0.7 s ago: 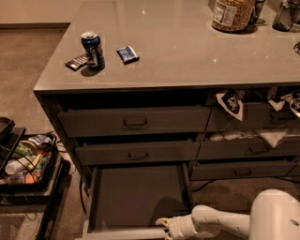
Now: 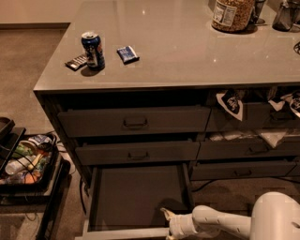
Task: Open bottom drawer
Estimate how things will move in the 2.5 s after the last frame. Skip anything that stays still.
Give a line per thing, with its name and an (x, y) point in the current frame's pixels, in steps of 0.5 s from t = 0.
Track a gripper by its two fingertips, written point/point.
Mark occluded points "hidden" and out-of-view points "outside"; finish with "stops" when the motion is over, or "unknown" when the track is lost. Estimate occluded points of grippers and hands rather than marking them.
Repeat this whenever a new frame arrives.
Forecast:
white robot gripper with yellow fingers: (161, 209)/(165, 238) (161, 207)/(166, 238) (165, 201)/(170, 238) (166, 199)/(170, 238) (159, 209)/(159, 238) (159, 217)/(156, 238)

